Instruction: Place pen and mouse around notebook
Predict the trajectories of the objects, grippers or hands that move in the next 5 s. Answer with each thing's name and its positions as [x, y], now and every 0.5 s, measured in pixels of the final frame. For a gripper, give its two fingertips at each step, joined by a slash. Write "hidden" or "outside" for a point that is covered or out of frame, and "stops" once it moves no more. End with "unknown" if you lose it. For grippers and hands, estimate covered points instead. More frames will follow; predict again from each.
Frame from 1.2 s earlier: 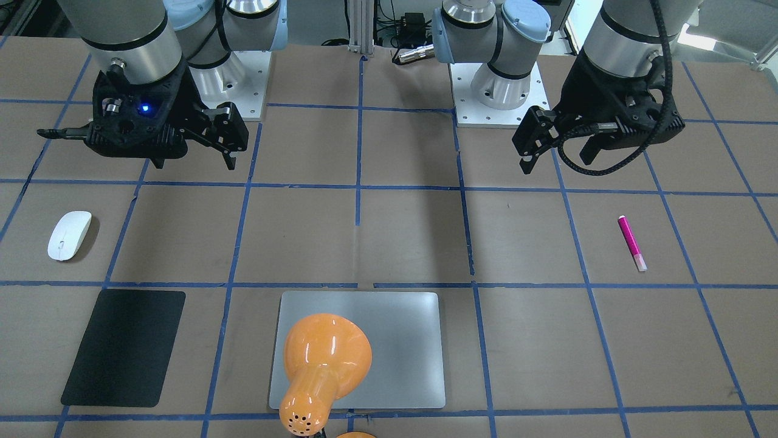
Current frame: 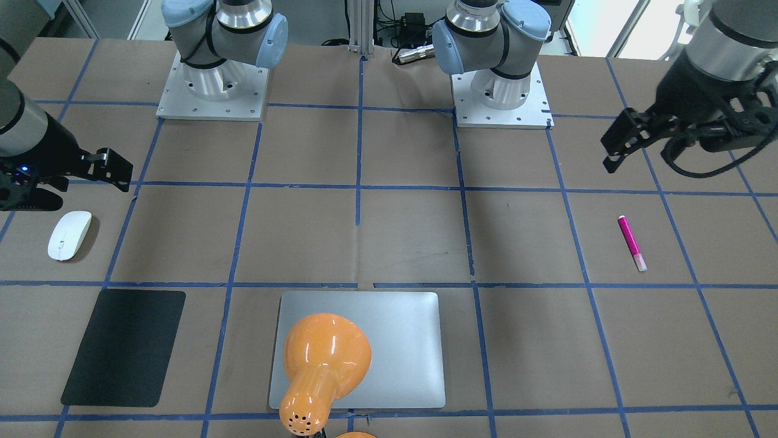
white computer mouse: [69, 235] [69, 235] [69, 235] [69, 235] [69, 235] [68, 235] [54, 239] [42, 252] [83, 307] [113, 332] [121, 337]
pink pen: [632, 243] [632, 243] [632, 243] [632, 243] [632, 243] [633, 243] [636, 243] [637, 242] [568, 246] [469, 244] [407, 236]
robot's left gripper: [661, 160]/[608, 168] [702, 172]/[659, 176] [670, 217]/[631, 219] [656, 234]/[619, 234] [650, 237]/[614, 237] [638, 240]/[620, 240] [635, 240]/[629, 240] [624, 242]/[618, 244] [561, 252]/[556, 256] [468, 244]/[464, 250] [389, 227]/[387, 234]
robot's right gripper: [129, 188]/[72, 187] [105, 204]/[59, 200] [101, 218]/[57, 215] [92, 228]/[49, 229] [91, 224]/[47, 225] [92, 229]/[51, 232] [78, 232]/[49, 233] [82, 261]/[49, 263] [108, 326]/[75, 327] [139, 330]/[107, 331] [144, 329]/[112, 330]

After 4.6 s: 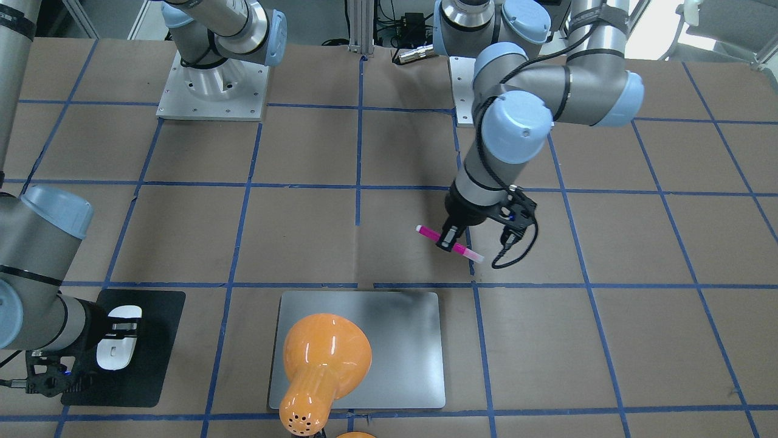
pink pen: [450, 243] [397, 234] [374, 235] [367, 242] stops
robot's left gripper: [449, 240]/[445, 247] [381, 226]/[380, 233] [368, 236]/[367, 243] [363, 240]/[362, 247] [365, 229]/[361, 257] [385, 213]/[370, 248] [457, 173]/[419, 196] [539, 160]/[486, 161] [561, 166]/[504, 168] [546, 168]/[489, 169] [551, 169]/[494, 170]
robot's right gripper: [141, 330]/[109, 331] [145, 328]/[113, 330] [146, 332]/[98, 333] [141, 298]/[83, 301] [186, 192]/[123, 196] [183, 180]/[114, 184] [241, 183]/[175, 189] [225, 187]/[160, 191] stops

